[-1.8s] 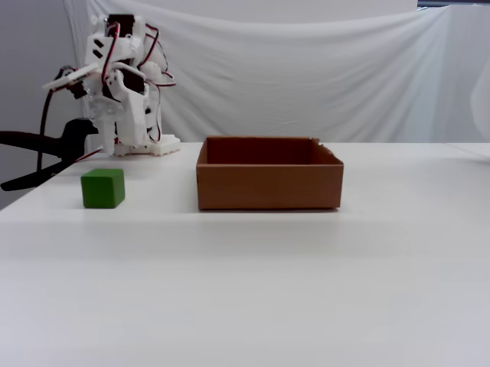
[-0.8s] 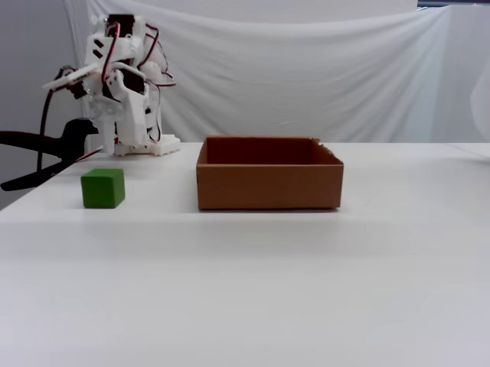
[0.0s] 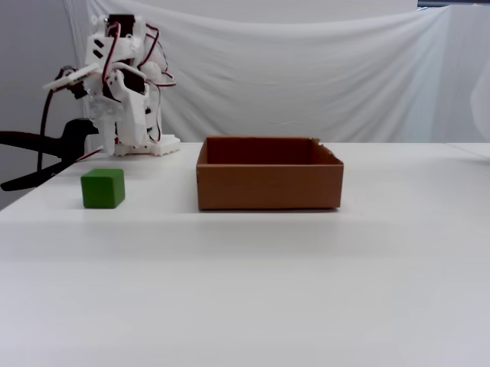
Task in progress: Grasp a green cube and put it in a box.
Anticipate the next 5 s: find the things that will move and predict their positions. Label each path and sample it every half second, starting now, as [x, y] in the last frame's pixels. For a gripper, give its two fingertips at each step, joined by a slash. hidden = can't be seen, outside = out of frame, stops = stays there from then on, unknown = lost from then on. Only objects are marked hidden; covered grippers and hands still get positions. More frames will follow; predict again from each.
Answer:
white robot gripper: [110, 154]/[138, 147] [106, 151]/[133, 148] [96, 148]/[132, 146] [94, 154]/[131, 154] [96, 160]/[135, 162] [99, 167]/[141, 168] [94, 171]/[139, 171] [91, 175]/[139, 176] [89, 178]/[138, 179] [86, 182]/[137, 182] [84, 184]/[135, 185]

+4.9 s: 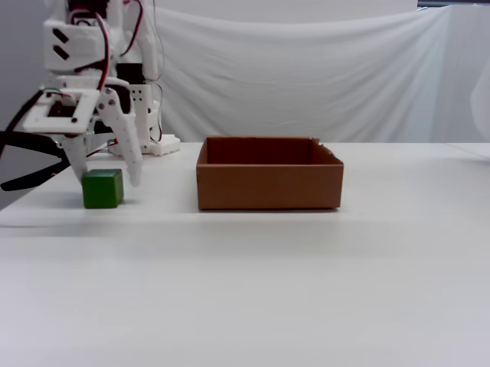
green cube: [103, 189] [103, 189] [103, 189] [104, 187] [108, 187] [110, 187] [110, 187] [110, 187] [110, 187] [110, 187] [112, 176]
white robot gripper: [84, 184]/[136, 185] [84, 184]/[130, 186] [84, 184]/[125, 188] [86, 182]/[125, 185] [93, 161]/[131, 163] [95, 153]/[139, 154] [88, 162]/[138, 161] [88, 171]/[137, 170] [90, 179]/[135, 181] [92, 188]/[134, 191] [94, 176]/[133, 181]

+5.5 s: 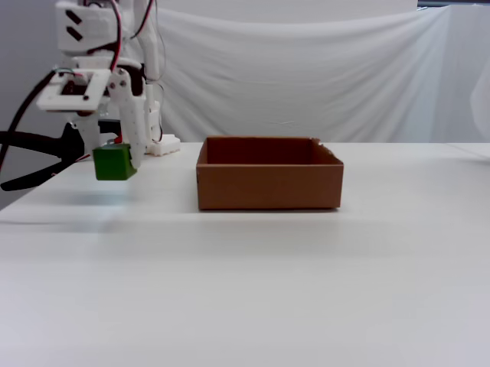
green cube: [115, 162] [168, 136] [220, 109] [247, 141] [262, 161] [263, 162] [264, 164] [264, 167] stops
white robot gripper: [96, 161]/[136, 167] [150, 138]/[188, 140] [204, 115]/[240, 112] [228, 144]/[265, 144] [244, 165]/[279, 165] [245, 166]/[281, 166] [215, 151]/[250, 148] [164, 125]/[198, 116] [113, 99]/[146, 84] [109, 141]/[131, 137] [109, 152]/[130, 147]

